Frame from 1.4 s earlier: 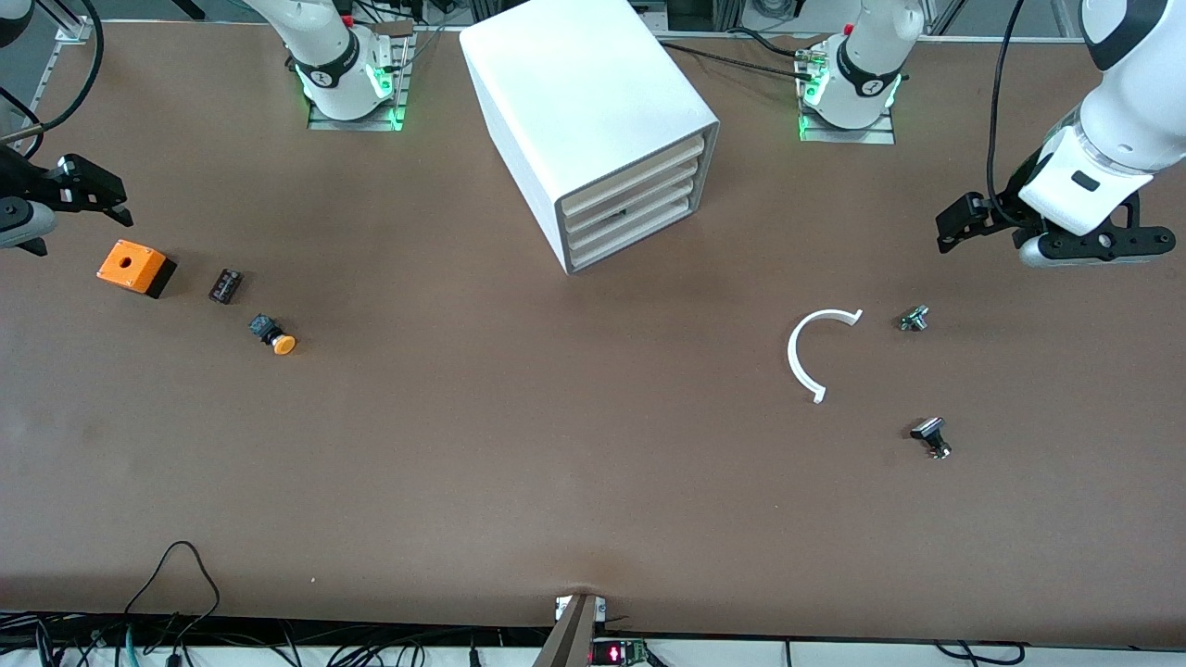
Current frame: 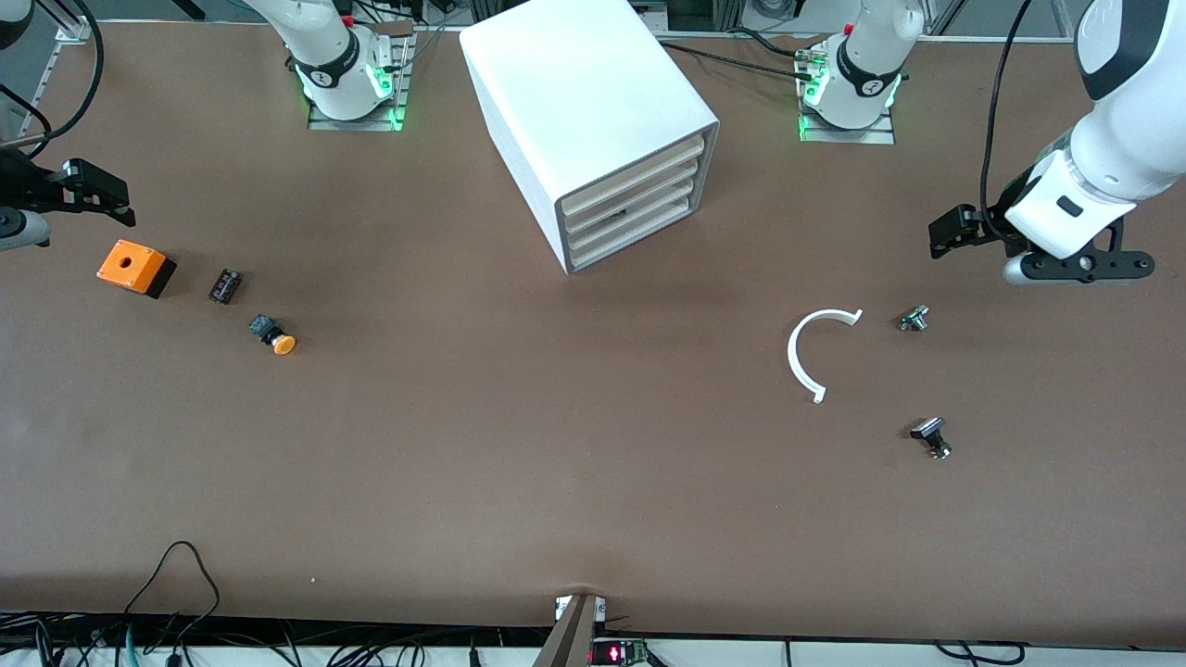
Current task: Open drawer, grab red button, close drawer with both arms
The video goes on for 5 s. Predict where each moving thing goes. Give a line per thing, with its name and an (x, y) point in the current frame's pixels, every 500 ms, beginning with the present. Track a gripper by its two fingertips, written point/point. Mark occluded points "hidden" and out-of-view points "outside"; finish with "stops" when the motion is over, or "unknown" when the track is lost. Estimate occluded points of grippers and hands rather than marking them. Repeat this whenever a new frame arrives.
white drawer: (606, 145) (606, 145) (606, 145) (606, 145) (606, 145) (606, 145) (606, 145) (614, 158) (630, 185) (646, 212) (654, 225)
robot's left gripper: (934, 251)/(1002, 250) (874, 263)/(933, 267) (749, 251)/(791, 258) (695, 222)/(722, 230) (663, 191)/(683, 201) (655, 187)/(673, 196) (642, 178)/(659, 186) (646, 179)/(651, 182) (667, 210)/(672, 212) (691, 247)/(695, 249) (703, 269)/(716, 270)
robot's right gripper: (52, 239)/(131, 221) (103, 266)/(174, 247) (113, 272)/(183, 251) (134, 284)/(201, 259) (169, 302)/(233, 271) (229, 318)/(288, 283) (270, 325)/(325, 283) (301, 320)/(354, 276) (353, 310)/(402, 261) (467, 291)/(503, 230) (552, 266)/(569, 206)

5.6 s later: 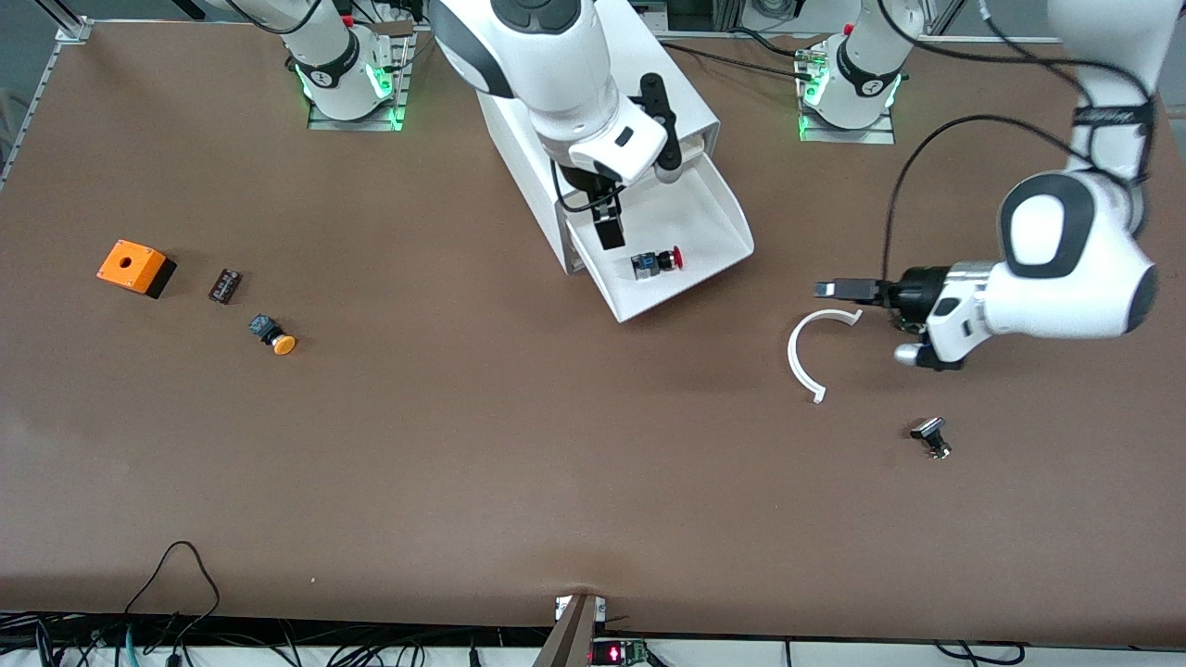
red push button: (656, 261) (656, 261) (656, 261) (656, 261) (656, 261) (656, 261) (657, 264) (659, 275) (651, 286) (652, 284) (638, 294)
robot's left gripper: (815, 290)/(849, 297) (937, 272)/(997, 284) (980, 256)/(1051, 268) (991, 258)/(1063, 258) (1005, 261)/(1077, 259) (1012, 266)/(1086, 263) (1012, 266)/(1086, 264) (1011, 267)/(1085, 265) (1011, 267)/(1085, 265) (1010, 267)/(1084, 265) (981, 264)/(1056, 266)
robot's right gripper: (615, 244)/(604, 187) (633, 251)/(615, 198) (649, 280)/(631, 231) (652, 292)/(634, 244) (655, 289)/(636, 242) (652, 292)/(634, 245) (653, 281)/(643, 258) (651, 292)/(647, 275) (639, 301)/(637, 284) (640, 295)/(641, 277) (616, 306)/(623, 288)

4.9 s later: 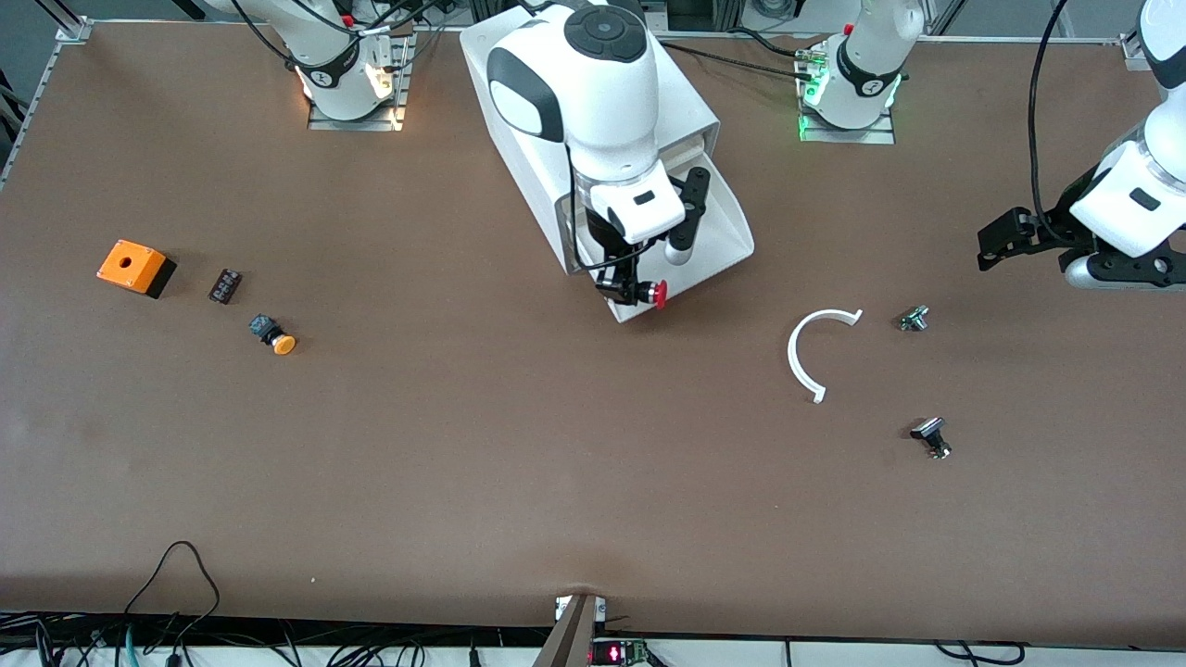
white drawer: (654, 226) (654, 226) (654, 226) (654, 226) (654, 226) (648, 217) (638, 203) (628, 186) (618, 167) (608, 148) (606, 145)
red push button: (643, 291) (615, 310) (557, 335) (467, 355) (397, 352) (371, 346) (371, 340) (373, 335) (377, 331) stops
robot's left gripper: (983, 264)/(1058, 266) (968, 267)/(1041, 270) (928, 291)/(997, 295) (891, 294)/(957, 290) (809, 319)/(865, 312) (718, 296)/(768, 284) (690, 279)/(737, 266) (670, 241)/(717, 230) (654, 206)/(701, 196) (673, 224)/(721, 210) (754, 290)/(806, 277)
robot's right gripper: (621, 302)/(628, 285) (604, 308)/(619, 293) (544, 323)/(565, 314) (444, 343)/(467, 338) (380, 337)/(401, 335) (355, 337)/(375, 332) (353, 331)/(369, 320) (359, 332)/(373, 322) (354, 332)/(376, 315) (334, 346)/(375, 314) (302, 341)/(354, 314)

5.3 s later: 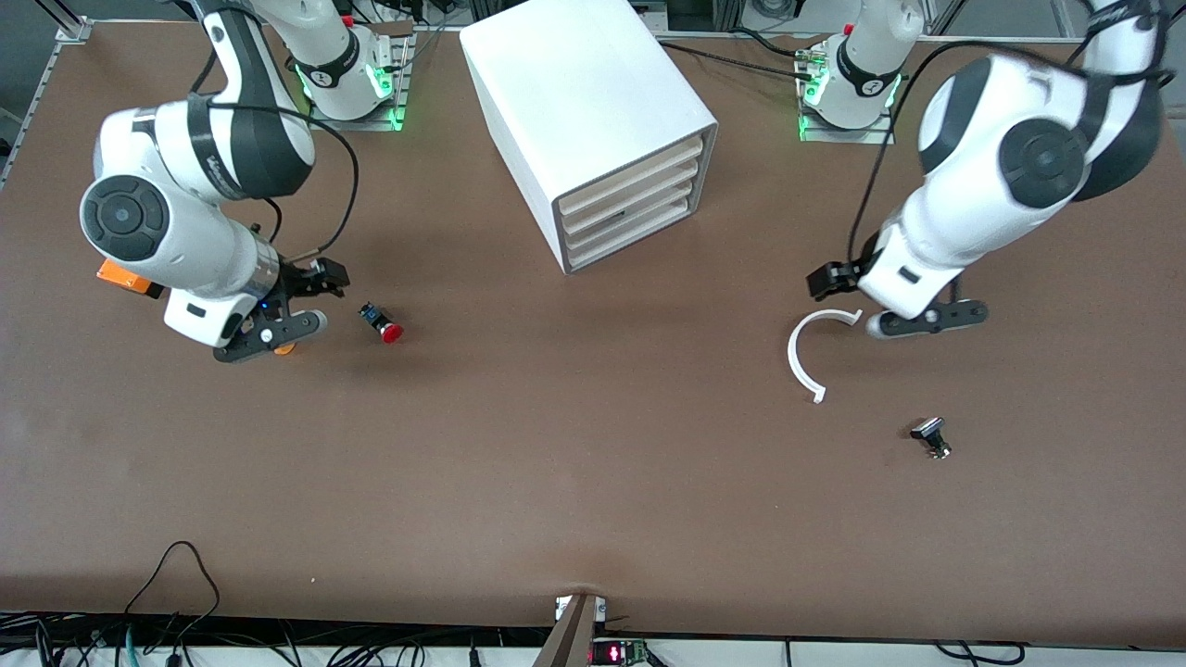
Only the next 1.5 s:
robot's left gripper: (821, 294)/(882, 285) (930, 271)/(999, 270) (964, 245)/(1034, 242) (983, 243)/(1055, 245)
robot's right gripper: (275, 309)/(333, 289) (204, 268)/(275, 249) (85, 271)/(167, 262) (37, 269)/(122, 250)

